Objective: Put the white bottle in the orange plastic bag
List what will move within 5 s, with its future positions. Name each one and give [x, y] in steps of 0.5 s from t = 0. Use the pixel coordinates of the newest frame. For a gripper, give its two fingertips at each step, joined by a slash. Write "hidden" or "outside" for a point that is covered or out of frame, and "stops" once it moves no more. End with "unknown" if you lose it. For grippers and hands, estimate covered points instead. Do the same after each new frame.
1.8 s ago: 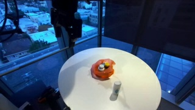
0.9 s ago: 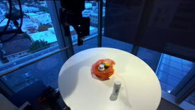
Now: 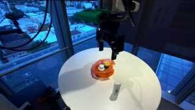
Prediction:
white bottle with blue logo: [117, 88] [117, 88] [117, 88] [117, 88] [117, 88] [117, 88] [117, 88] [117, 87] [117, 86] [116, 79] [115, 69]
gripper: [113, 60]/[102, 52] [121, 74]/[110, 64] [125, 79]/[116, 69] [126, 80]/[117, 69] [125, 81]/[116, 71] [124, 83]/[116, 73] [122, 87]/[115, 77] [120, 88]/[115, 79] [119, 86]/[117, 82] [118, 76]/[116, 74] [117, 64]/[115, 62]

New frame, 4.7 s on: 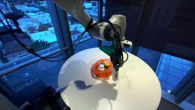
white bottle with blue logo: [115, 73] [114, 66] [113, 59] [110, 57] [107, 56] [104, 57] [102, 61] [99, 62] [95, 63] [94, 64] [94, 65]
gripper: [117, 71]/[114, 69] [117, 60]/[114, 58] [114, 56]/[112, 54] [114, 56]/[111, 55] [109, 53]/[106, 51] [106, 54]/[103, 53] [104, 58]/[101, 56] [100, 59]/[98, 57] [96, 60]/[94, 58] [95, 63]/[93, 61] [96, 63]/[94, 62]

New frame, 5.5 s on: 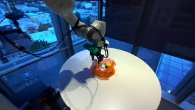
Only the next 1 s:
gripper: [98, 64]/[93, 60] [100, 61]/[93, 56] [101, 56]/[93, 51]

